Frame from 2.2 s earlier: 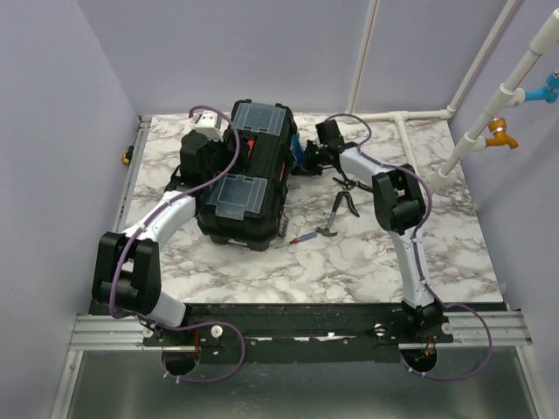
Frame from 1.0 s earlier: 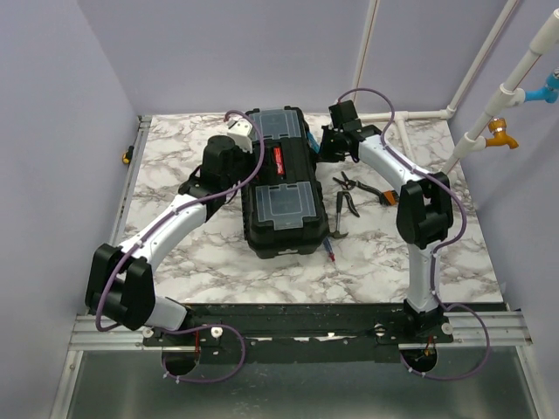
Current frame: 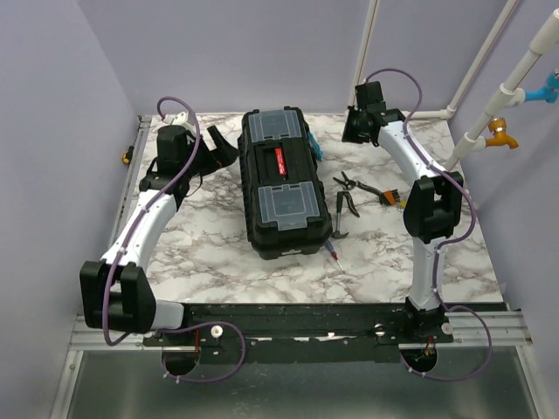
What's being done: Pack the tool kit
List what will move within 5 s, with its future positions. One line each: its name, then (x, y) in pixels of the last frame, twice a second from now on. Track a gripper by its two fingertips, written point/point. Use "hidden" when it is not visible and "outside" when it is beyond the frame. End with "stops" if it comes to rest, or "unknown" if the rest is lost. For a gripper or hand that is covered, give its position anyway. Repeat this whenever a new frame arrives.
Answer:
black toolbox with blue latches: (286, 182) (286, 182) (286, 181) (286, 181) (285, 181) (283, 180) (280, 179) (277, 177) (274, 177) (278, 180) (284, 183)
robot's left gripper: (214, 160)/(238, 150) (222, 166)/(241, 152) (242, 153)/(247, 142) (248, 150)/(249, 141) (248, 151)/(249, 142) (245, 148)/(245, 139) (246, 145)/(246, 136) (246, 143)/(247, 134) (246, 140)/(247, 132) (251, 146)/(252, 138) (258, 151)/(259, 143)
robot's right gripper: (345, 140)/(345, 140) (351, 146)/(351, 146) (340, 149)/(340, 149) (347, 143)/(347, 143) (338, 151)/(338, 151) (315, 153)/(315, 153) (314, 160)/(314, 160) (311, 164)/(311, 164) (308, 164)/(308, 164) (324, 174)/(324, 174) (340, 147)/(340, 147)

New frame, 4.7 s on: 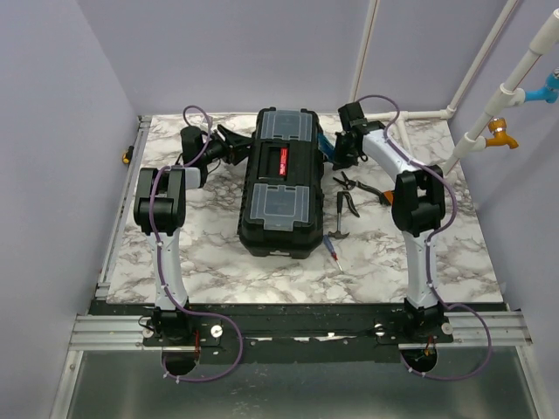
black toolbox with blue latches: (282, 182) (285, 184) (286, 184) (286, 184) (285, 184) (283, 184) (281, 184) (274, 184) (267, 184) stops
robot's left gripper: (254, 148)/(255, 140) (258, 152)/(260, 144) (258, 153)/(259, 145) (257, 156)/(259, 148) (256, 157)/(258, 150) (245, 150)/(255, 135) (248, 151)/(272, 146) (245, 163)/(260, 161) (240, 161)/(254, 159) stops
robot's right gripper: (336, 168)/(336, 168) (342, 155)/(342, 155) (340, 158)/(340, 158) (331, 163)/(331, 163) (330, 163)/(335, 165) (327, 161)/(333, 164) (324, 156)/(331, 160) (316, 155)/(328, 163) (304, 149)/(314, 162) (309, 153)/(316, 160) (328, 157)/(329, 157)

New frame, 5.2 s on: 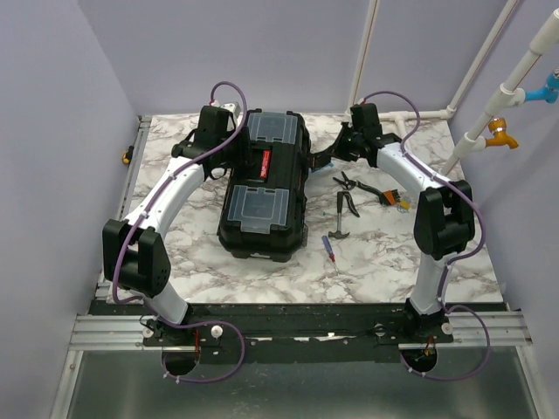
robot's left gripper: (236, 160)/(251, 159) (237, 160)/(252, 160) (236, 160)/(251, 160) (237, 160)/(251, 160) (236, 160)/(251, 159) (229, 156)/(255, 153) (219, 141)/(242, 131) (239, 144)/(253, 132) stops
robot's right gripper: (330, 154)/(330, 154) (327, 148)/(327, 148) (293, 130)/(302, 139) (304, 140)/(307, 143) (324, 144)/(324, 144) (318, 155)/(318, 155) (317, 156)/(317, 156) (316, 161)/(316, 161) (313, 163)/(314, 163) stops

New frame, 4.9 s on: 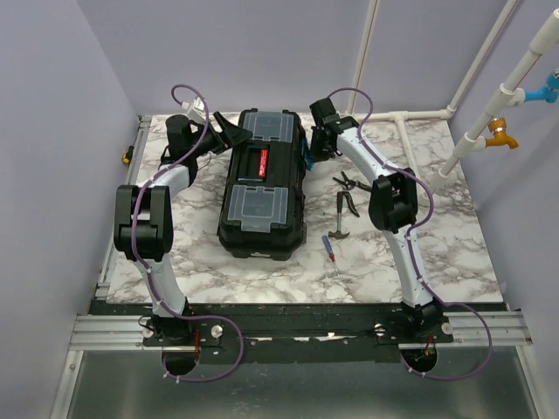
black toolbox with blue latches: (263, 184) (260, 181) (259, 181) (259, 181) (259, 181) (258, 181) (253, 181) (247, 181) (242, 181) stops
robot's left gripper: (241, 142)/(252, 136) (240, 137)/(251, 130) (236, 136)/(254, 126) (244, 148)/(271, 149) (278, 191)/(305, 213) (298, 214)/(315, 243) (296, 224)/(310, 253) (277, 214)/(298, 238) (267, 222)/(292, 244) (270, 239)/(291, 264) (265, 243)/(284, 268)
robot's right gripper: (311, 162)/(311, 162) (304, 159)/(304, 159) (307, 171)/(307, 171) (300, 198)/(300, 198) (296, 219)/(296, 219) (301, 217)/(301, 217) (303, 223)/(304, 223) (302, 220)/(303, 220) (283, 221)/(283, 222) (274, 236)/(274, 237) (274, 241)/(275, 241)

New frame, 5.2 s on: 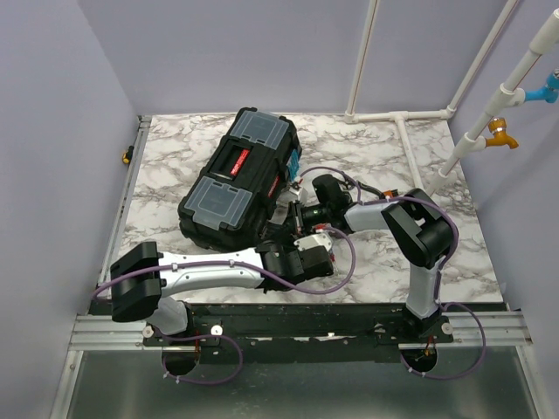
robot's left gripper: (268, 243)/(286, 265) (268, 238)/(279, 248) (270, 239)/(284, 252) (277, 240)/(277, 240) (270, 233)/(271, 234) (271, 232)/(271, 232) (271, 230)/(272, 230) (257, 218)/(277, 224) (218, 198)/(244, 201) (179, 186)/(207, 181) (183, 185)/(207, 178)
robot's right gripper: (274, 241)/(274, 241) (274, 240)/(274, 240) (274, 240)/(274, 240) (274, 238)/(275, 238) (287, 236)/(295, 238) (278, 232)/(287, 238) (274, 229)/(281, 235) (264, 220)/(269, 226) (260, 219)/(268, 227) (252, 214)/(264, 223) (246, 212)/(262, 221)

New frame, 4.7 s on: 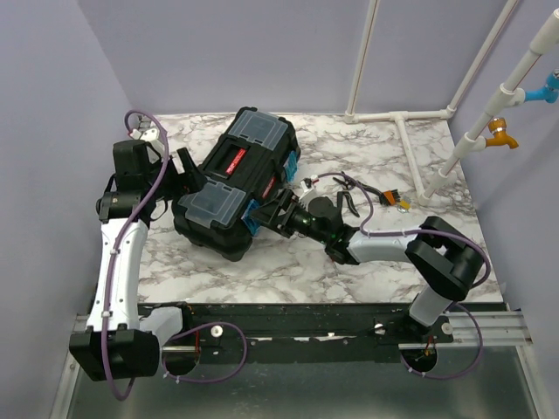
black toolbox with blue latches: (238, 183) (237, 183) (237, 183) (235, 182) (229, 181) (225, 180) (237, 181) (248, 176) (260, 157) (266, 159) (266, 159)
robot's left gripper: (180, 185)/(206, 178) (186, 184)/(208, 177) (188, 184)/(207, 177) (188, 182)/(206, 176) (189, 178)/(207, 174) (186, 180)/(203, 176) (201, 176)/(217, 173) (212, 173)/(228, 168) (228, 149)/(242, 140) (192, 165)/(214, 156) (162, 202)/(191, 194)
robot's right gripper: (249, 212)/(262, 221) (248, 211)/(263, 222) (255, 218)/(268, 227) (259, 224)/(267, 230) (258, 224)/(264, 229) (259, 225)/(259, 225) (258, 234)/(258, 234) (272, 224)/(272, 224) (294, 186)/(295, 186) (349, 133)/(352, 134) (392, 175)/(409, 180)

